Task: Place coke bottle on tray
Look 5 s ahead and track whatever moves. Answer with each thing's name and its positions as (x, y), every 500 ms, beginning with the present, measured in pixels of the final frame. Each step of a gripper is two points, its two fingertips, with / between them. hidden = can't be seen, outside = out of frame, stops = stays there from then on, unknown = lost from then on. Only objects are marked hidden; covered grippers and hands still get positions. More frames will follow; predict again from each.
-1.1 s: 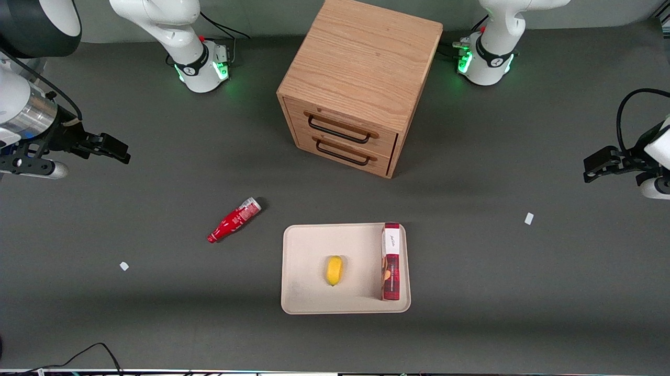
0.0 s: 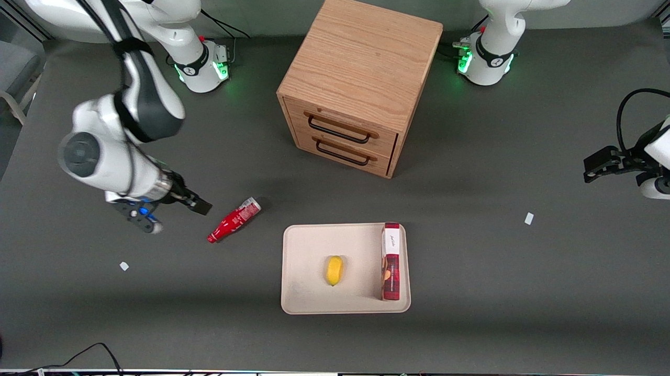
red coke bottle: (236, 219) (236, 219) (236, 219) (236, 219) (236, 219) (227, 224) (220, 234) (260, 252) (278, 255) (293, 258) (296, 259)
gripper: (185, 190)/(208, 207) (212, 196)/(231, 214) (221, 204)/(238, 224) (229, 208)/(245, 227) (234, 214)/(243, 225) (225, 219)/(236, 230) (214, 228)/(230, 235) (257, 247)/(276, 248) (281, 252)/(298, 251) stops

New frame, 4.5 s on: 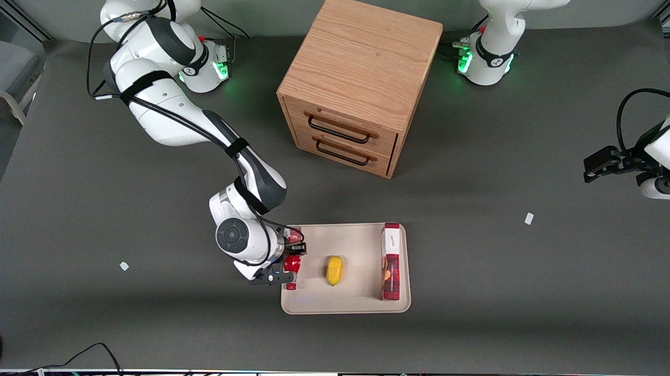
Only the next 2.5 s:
red coke bottle: (293, 258) (296, 259) (299, 259) (304, 260) (316, 260) (320, 260)
gripper: (286, 254)/(302, 252) (285, 257)/(300, 256) (279, 258)/(306, 256) (260, 265)/(290, 263) (178, 247)/(213, 249) (114, 196)/(150, 196)

